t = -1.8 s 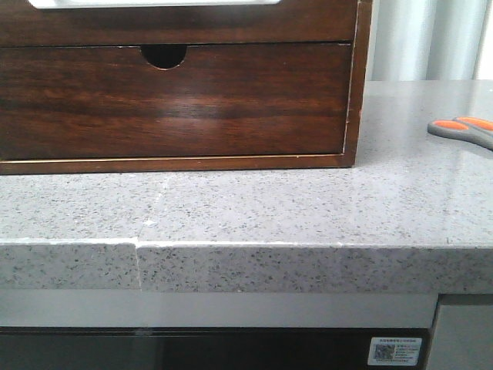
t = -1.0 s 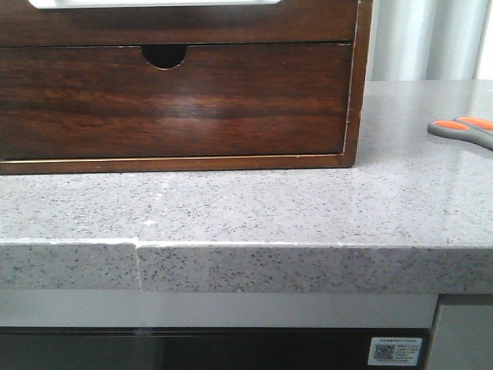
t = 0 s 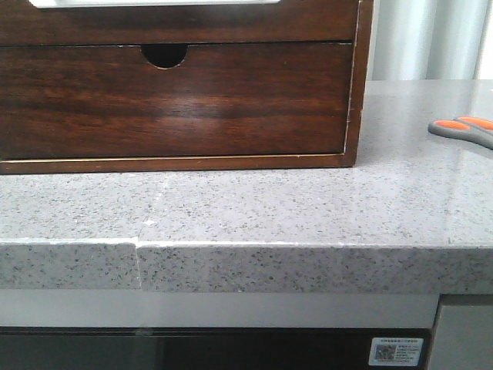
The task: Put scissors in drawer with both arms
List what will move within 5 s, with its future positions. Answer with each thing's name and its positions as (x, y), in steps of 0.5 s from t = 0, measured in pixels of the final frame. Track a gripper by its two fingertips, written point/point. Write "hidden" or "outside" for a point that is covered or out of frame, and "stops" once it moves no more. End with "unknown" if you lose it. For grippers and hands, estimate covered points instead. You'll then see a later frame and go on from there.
wooden drawer with white handle: (171, 18) (171, 18) (171, 18) (171, 18) (171, 18) (171, 18) (178, 22) (184, 26) (188, 27) stops
left gripper: outside outside outside outside outside (89, 4)/(92, 0) (56, 5)/(60, 0) (23, 7)/(27, 0) outside outside outside

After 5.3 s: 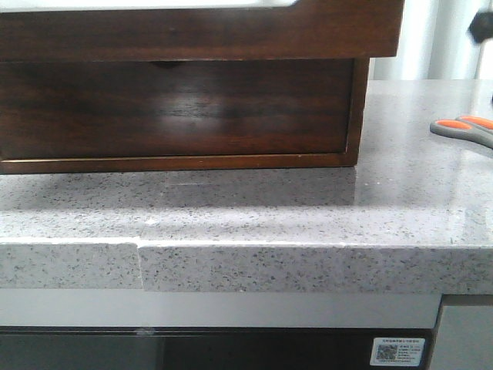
right gripper: (491, 106)/(491, 102) (474, 127)/(491, 122) (479, 147)/(491, 140) (491, 153)/(491, 145) outside outside outside outside outside outside outside

